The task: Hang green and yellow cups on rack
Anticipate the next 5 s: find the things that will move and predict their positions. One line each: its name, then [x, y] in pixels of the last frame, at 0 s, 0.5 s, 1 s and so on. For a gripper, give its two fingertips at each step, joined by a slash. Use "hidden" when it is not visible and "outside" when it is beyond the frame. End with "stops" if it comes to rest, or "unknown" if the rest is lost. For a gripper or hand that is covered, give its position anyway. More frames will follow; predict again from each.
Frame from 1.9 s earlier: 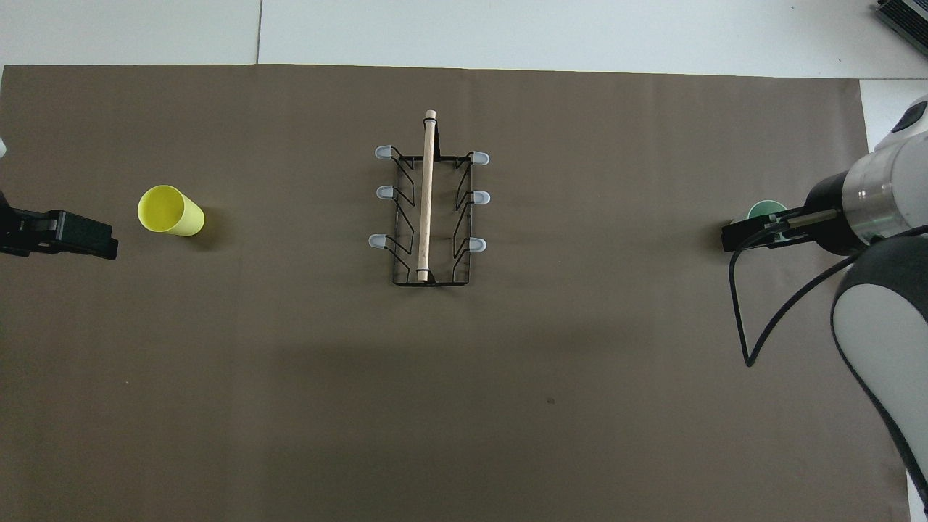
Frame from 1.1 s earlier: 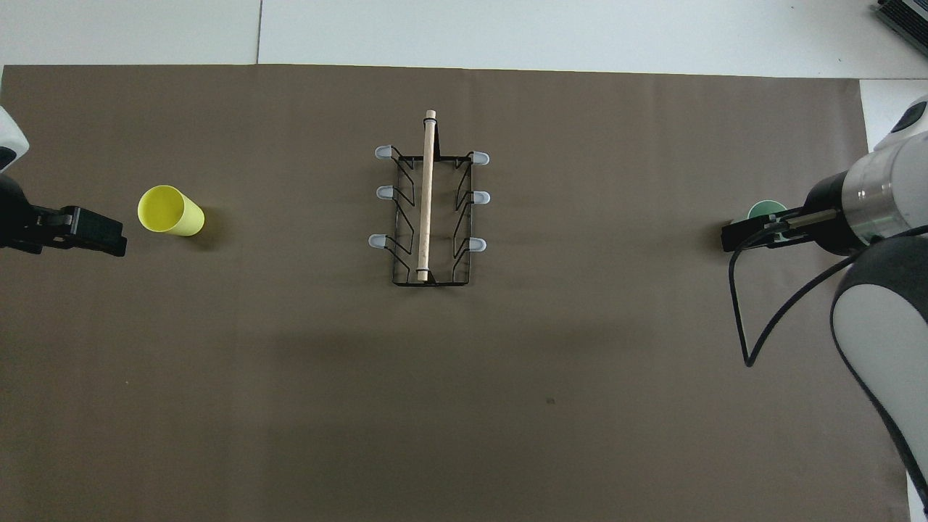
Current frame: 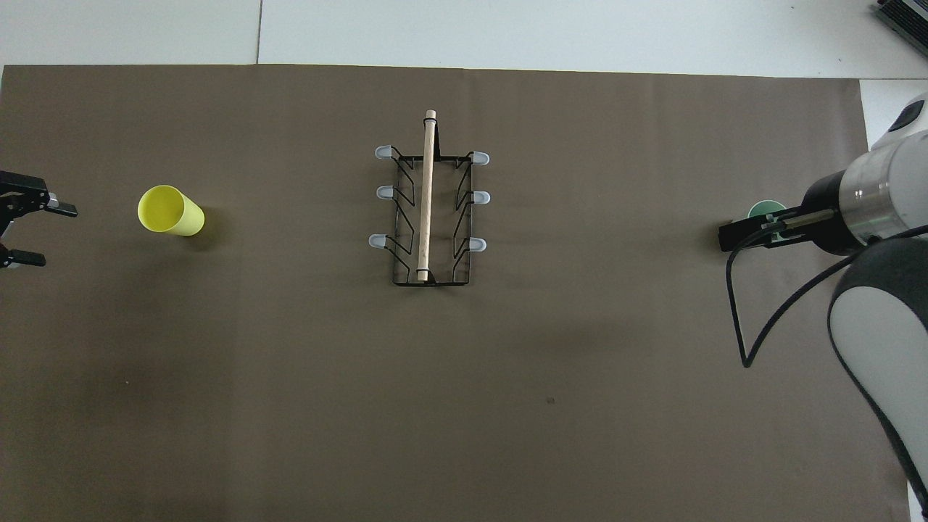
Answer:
yellow cup: [171, 212] [171, 212] [171, 212] [171, 212] [171, 212] [171, 212] [171, 209] [172, 205] [162, 192] [180, 192] [202, 196]
robot's left gripper: [70, 213]/[40, 259] [86, 201]/[96, 255] [104, 212]/[127, 257] [129, 213]/[157, 252] [141, 201]/[172, 239] [159, 197]/[191, 233] [172, 197]/[196, 223] [175, 189]/[197, 220] [160, 170]/[168, 209] [172, 165]/[170, 211] [197, 181]/[192, 228]
robot's right gripper: [798, 230]/[727, 241] [807, 229]/[738, 250] [799, 209]/[751, 254] [766, 186]/[745, 244] [758, 186]/[758, 244] [711, 204]/[731, 255] [693, 212]/[717, 257] [717, 208]/[737, 253] [732, 200]/[752, 245] [743, 198]/[763, 241] [749, 199]/[769, 243]

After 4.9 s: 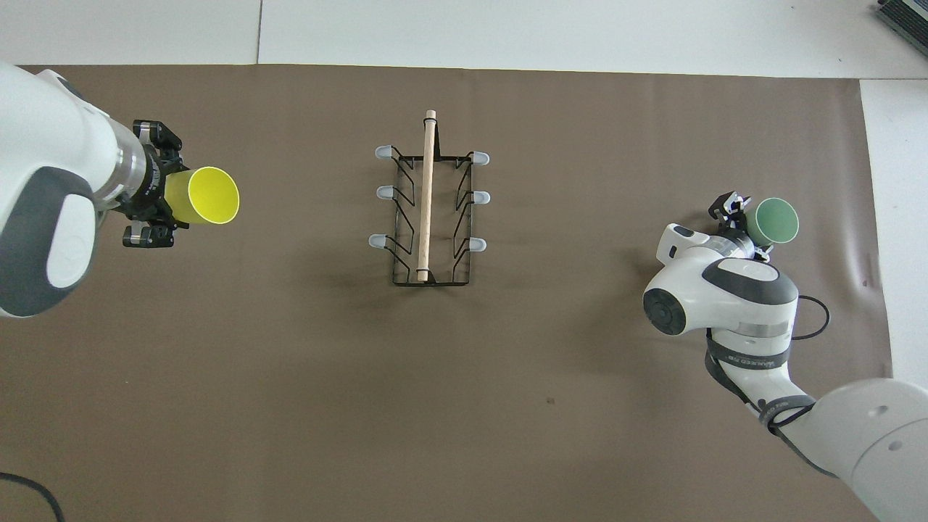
yellow cup: [202, 196] hidden hidden [275, 241] [299, 240] [321, 243] [331, 245] [344, 246] [350, 246] [361, 248] [363, 247]
pale green cup: [771, 222] [774, 220] [775, 218] [769, 212] [769, 213] hidden [755, 232] [739, 233] [740, 219] [755, 213] [765, 207]
robot's left gripper: [184, 176]/[181, 223] [226, 209]/[220, 256] [240, 225]/[235, 271] [271, 221]/[270, 268] [292, 216]/[294, 262] [314, 219]/[312, 264] [321, 222]/[318, 266] [336, 223]/[333, 266] [341, 223]/[337, 266] [354, 223]/[349, 266] [356, 223]/[351, 266]
robot's right gripper: [747, 198]/[768, 242] [756, 206]/[769, 235] [755, 202]/[766, 229] [745, 197]/[756, 225] [744, 199]/[752, 230] [755, 204]/[758, 236] [753, 217]/[752, 249] [721, 223]/[717, 254] [716, 204]/[708, 237] [730, 192]/[722, 227] [740, 184]/[734, 221]

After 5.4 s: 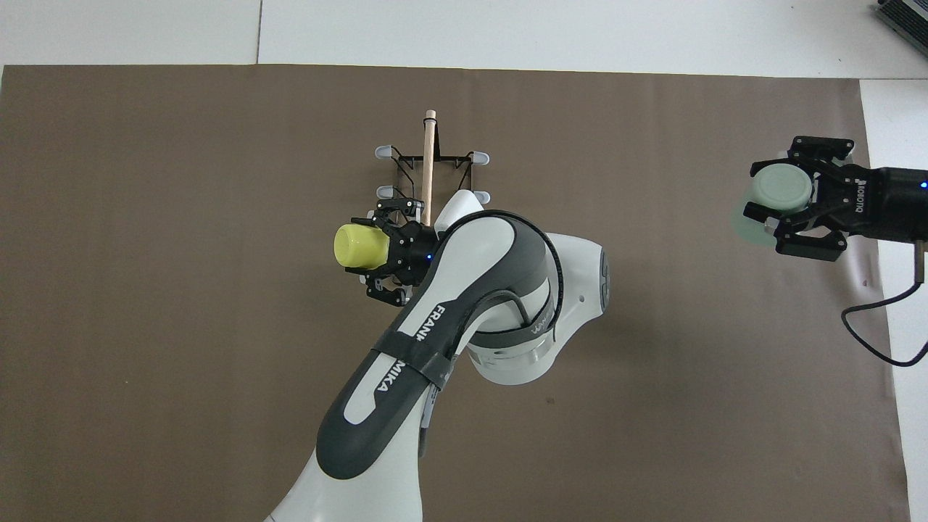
yellow cup: [362, 246] [359, 244] [362, 246] [372, 250] [384, 244] hidden [386, 244] stops
pale green cup: [773, 200] [754, 200] [740, 207] [729, 217] [717, 222] [627, 205] [546, 202] [503, 215] [480, 223] [466, 235] [467, 240]
robot's left gripper: [354, 222]/[349, 265] [350, 219]/[345, 262] [353, 221]/[348, 264] [364, 216]/[356, 277] [357, 207]/[348, 269] [246, 141]/[234, 213] [153, 130]/[115, 196] [145, 199]/[80, 237] [134, 221]/[62, 234] [132, 238]/[55, 243] [117, 253]/[35, 258]
robot's right gripper: [742, 170]/[736, 208] [724, 165]/[718, 204] [716, 176]/[710, 214] [704, 189]/[698, 228] [697, 188]/[689, 227] [615, 165]/[603, 202] [531, 169]/[510, 201] [489, 187]/[467, 216] [474, 186]/[452, 215] [456, 204]/[435, 232] [461, 207]/[438, 237]

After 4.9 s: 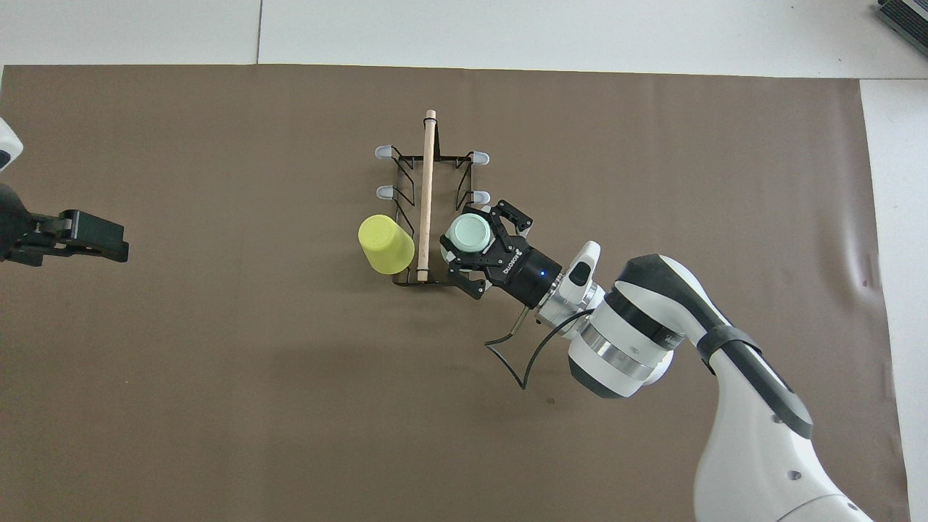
robot's right gripper: [459, 208]/[438, 235] [465, 198]/[431, 243] [495, 158]/[456, 211] [567, 119]/[539, 181] [639, 116]/[624, 184] [679, 152]/[683, 221] [748, 203]/[737, 268] [760, 263]/[710, 296] [829, 252]/[765, 275] [852, 254]/[777, 269] [842, 234]/[767, 244]

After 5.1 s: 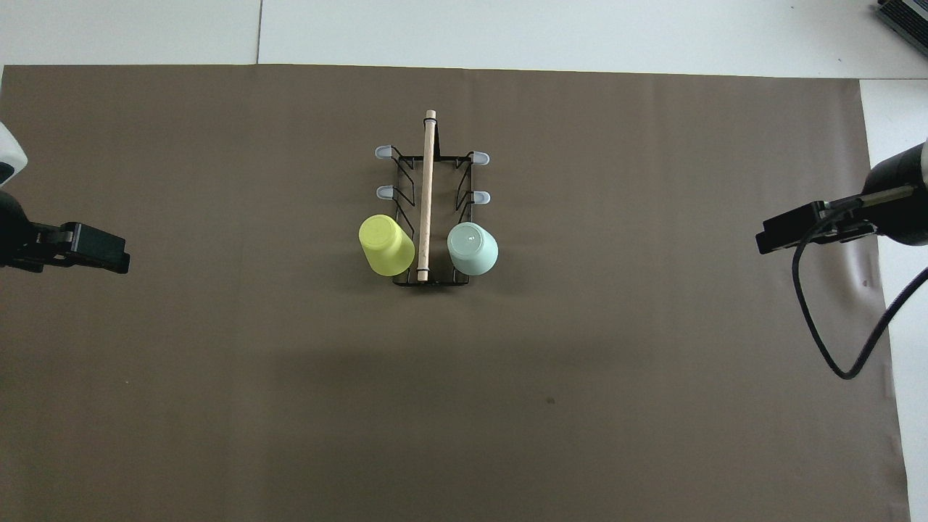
robot's right gripper: [839, 233]/[764, 243] [847, 235]/[771, 246] [857, 241]/[779, 251] [868, 240]/[790, 249] [874, 240]/[797, 247] [877, 239]/[799, 247] [877, 237]/[799, 245] [885, 223]/[804, 232] [876, 214]/[797, 222] [890, 218]/[812, 223] [913, 224]/[834, 226]

